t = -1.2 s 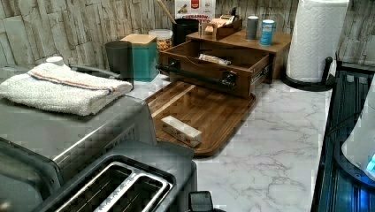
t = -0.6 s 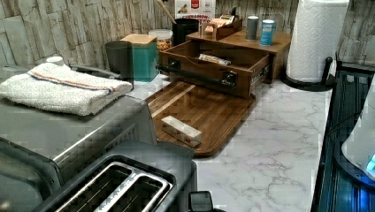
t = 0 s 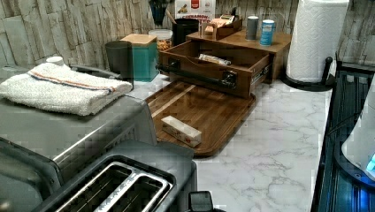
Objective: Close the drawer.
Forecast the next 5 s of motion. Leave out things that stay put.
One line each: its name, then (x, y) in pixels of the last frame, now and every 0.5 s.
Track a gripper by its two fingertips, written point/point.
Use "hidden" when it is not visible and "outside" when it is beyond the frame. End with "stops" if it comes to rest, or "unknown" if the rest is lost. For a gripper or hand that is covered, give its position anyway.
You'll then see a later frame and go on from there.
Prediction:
wooden drawer with black handle: (215, 66) (215, 66) (215, 66) (215, 66) (215, 66) (216, 66) (220, 64) (227, 59) (232, 56) (236, 53) (236, 53)
black robot gripper: (157, 25)/(160, 24) (164, 61)/(167, 60) (172, 82)/(175, 81) (175, 88)/(177, 86) (177, 93)/(180, 91) (185, 95)/(187, 93) (191, 90)/(194, 88) (197, 75)/(200, 74) (204, 69)/(207, 67) (210, 66)/(213, 64) (210, 66)/(213, 64)

